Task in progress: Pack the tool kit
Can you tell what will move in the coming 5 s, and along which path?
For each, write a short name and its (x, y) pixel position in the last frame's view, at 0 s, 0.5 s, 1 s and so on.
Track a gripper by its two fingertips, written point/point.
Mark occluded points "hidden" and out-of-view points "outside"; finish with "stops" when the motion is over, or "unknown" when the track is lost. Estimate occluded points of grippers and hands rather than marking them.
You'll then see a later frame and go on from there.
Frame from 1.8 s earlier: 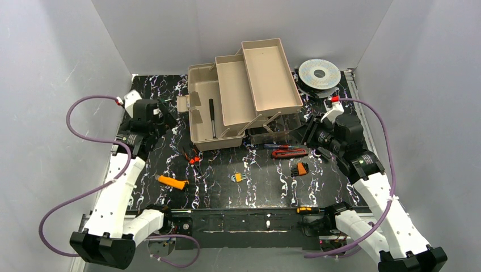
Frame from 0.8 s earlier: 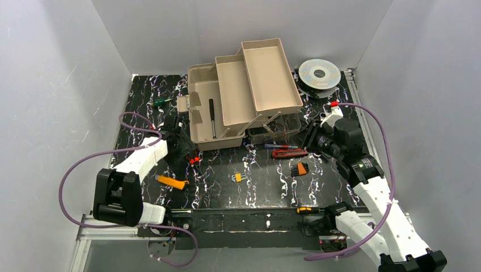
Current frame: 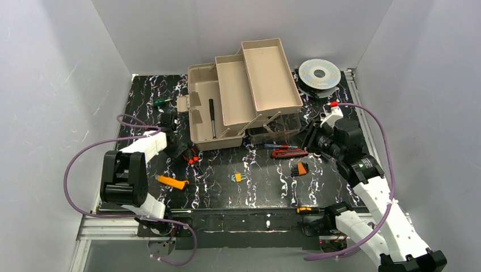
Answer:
red and black pliers: (192, 159) (195, 143) (197, 126) (200, 110) (209, 119) (211, 125) stops
robot's left gripper: (181, 158)/(184, 156) (171, 157)/(172, 156) (175, 121)/(176, 120) (190, 101)/(191, 100) (202, 112)/(203, 111) (192, 107)/(210, 101) (176, 125)/(198, 122) (167, 146)/(190, 147) stops
robot's right gripper: (290, 136)/(296, 136) (290, 136)/(296, 136) (291, 136)/(296, 136) (293, 137)/(299, 138) (285, 146)/(298, 148) (269, 162)/(286, 161) (254, 167)/(274, 162) (232, 172)/(252, 167) (228, 180)/(248, 176) (230, 181)/(247, 177) (233, 177)/(246, 174)

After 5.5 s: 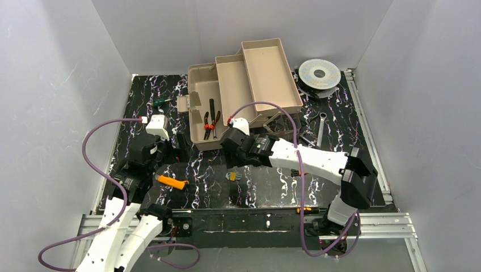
small yellow hex key set: (233, 177) (233, 177) (233, 177) (233, 177) hidden hidden hidden hidden (234, 115) stops
robot's right gripper: (228, 162)/(245, 158) (226, 165)/(245, 163) (226, 165)/(246, 168) (226, 172)/(244, 174) (228, 176)/(242, 178) (229, 175)/(243, 176) (226, 157)/(240, 157) (235, 109)/(249, 111) (230, 105)/(249, 105) (264, 135)/(282, 134) (295, 163)/(313, 171)

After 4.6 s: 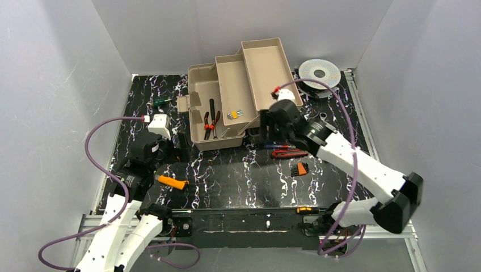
orange and black hex key set: (300, 170) (300, 170) (300, 170) (300, 170) (300, 170) hidden hidden hidden (290, 97) (278, 92) (279, 91)
robot's left gripper: (168, 145)/(191, 146) (173, 145)/(195, 148) (177, 145)/(198, 147) (178, 133)/(200, 136) (178, 136)/(200, 140) stops
robot's right gripper: (259, 131)/(277, 130) (293, 162)/(311, 169) (305, 165)/(319, 178) (300, 165)/(313, 177) (300, 164)/(310, 177) (297, 161)/(306, 175) (302, 165)/(307, 176) (306, 135)/(312, 146) (283, 83)/(293, 92) (276, 77)/(293, 88) (315, 110)/(332, 122)

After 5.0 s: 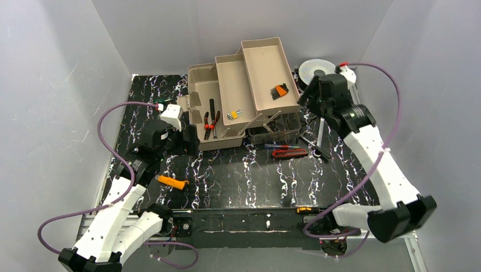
black-handled claw hammer: (315, 147) (315, 147) (315, 147) (315, 146) (316, 145) (316, 145) (317, 149) (328, 131) (317, 89) (262, 83) (242, 84)
robot's right gripper: (302, 96)/(320, 107) (320, 136)/(335, 148) (312, 142)/(325, 152) (316, 138)/(329, 150) (319, 144)/(323, 159) (329, 143)/(327, 155) (333, 148)/(333, 149) (347, 116)/(347, 117) (318, 59)/(318, 60) (243, 59)/(243, 58) (236, 68)/(237, 68)

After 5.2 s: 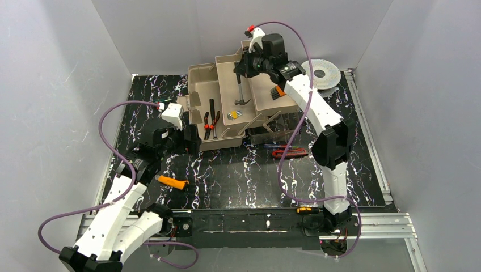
red utility knife: (289, 153) (289, 153) (289, 153) (289, 153) (289, 153) (289, 153) (294, 156) (302, 147) (302, 118) (294, 81) (276, 67)
robot's right gripper: (236, 68)/(237, 68) (234, 68)/(250, 64) (274, 95)/(291, 94) (310, 142)/(321, 155) (306, 155)/(310, 167) (299, 146)/(303, 158) (298, 147)/(300, 156) (311, 152)/(312, 159) (316, 128)/(319, 134) (319, 90)/(323, 94) (289, 51)/(295, 52)

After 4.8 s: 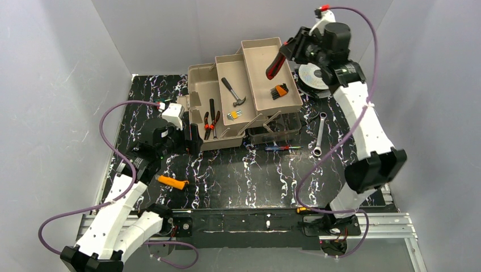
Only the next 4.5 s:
robot's right gripper: (282, 47)/(289, 49) (269, 50)/(285, 52) (279, 62)/(297, 63) (306, 116)/(324, 122) (319, 127)/(334, 140) (313, 142)/(326, 156) (303, 143)/(311, 157) (296, 142)/(302, 156) (296, 144)/(299, 153) (303, 148)/(303, 148)

